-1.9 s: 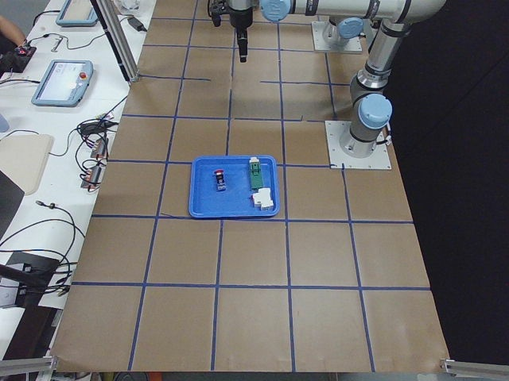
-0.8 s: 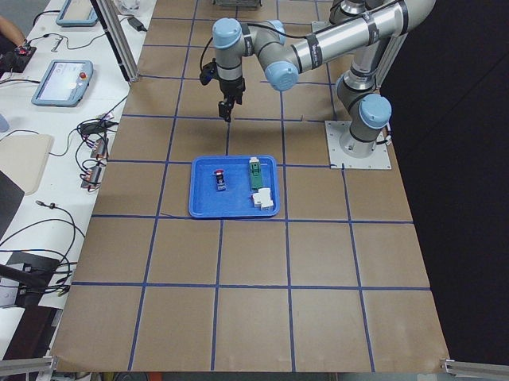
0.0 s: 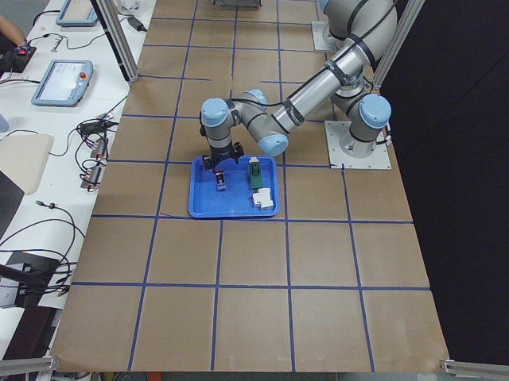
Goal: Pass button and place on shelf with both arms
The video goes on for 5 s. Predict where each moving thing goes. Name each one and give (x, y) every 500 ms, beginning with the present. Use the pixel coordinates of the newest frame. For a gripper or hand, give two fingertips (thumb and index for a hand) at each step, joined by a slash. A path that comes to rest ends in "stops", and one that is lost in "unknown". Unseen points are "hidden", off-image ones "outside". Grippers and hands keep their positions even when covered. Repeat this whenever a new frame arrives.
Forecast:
red-capped push button: (220, 180) (220, 180) (222, 179) (223, 138) (223, 86) (223, 35) hidden hidden hidden hidden hidden
robot's left gripper: (217, 172)/(237, 164) (217, 186)/(237, 178) (221, 184)/(230, 181) (221, 154)/(228, 152) (220, 91)/(227, 88) (222, 38)/(229, 36) (232, 7)/(239, 6) outside outside outside outside

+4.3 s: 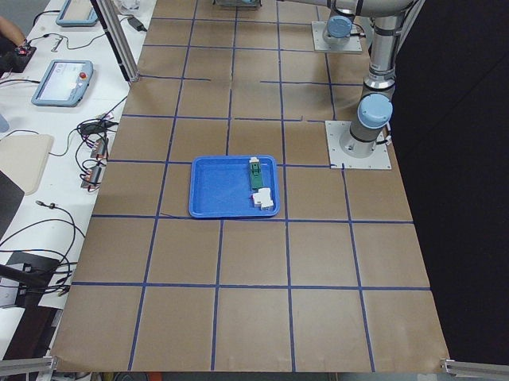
robot's left gripper: outside outside outside outside outside outside outside outside (245, 18)/(263, 7) (245, 27)/(261, 16) (245, 24)/(262, 13)

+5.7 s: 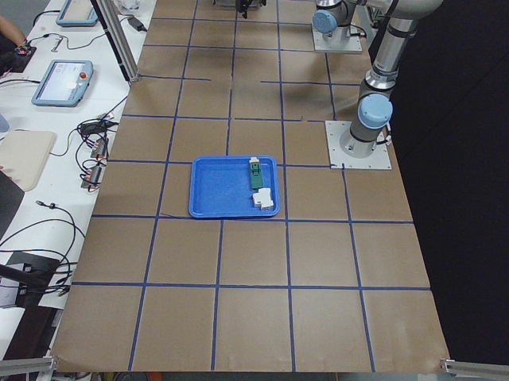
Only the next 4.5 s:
beige tray: (22, 160) (24, 158) (26, 156) (29, 153) (31, 151) (33, 151) (35, 150) (37, 147) (39, 143) (40, 141)
human hand: (0, 172)/(3, 167) (6, 174)/(10, 167) (13, 176)/(17, 167) (10, 167)/(14, 160) (7, 165)/(12, 158) (6, 167)/(12, 160) (5, 168)/(13, 162) (11, 170)/(17, 164) (17, 171)/(21, 166) (21, 171)/(23, 167)

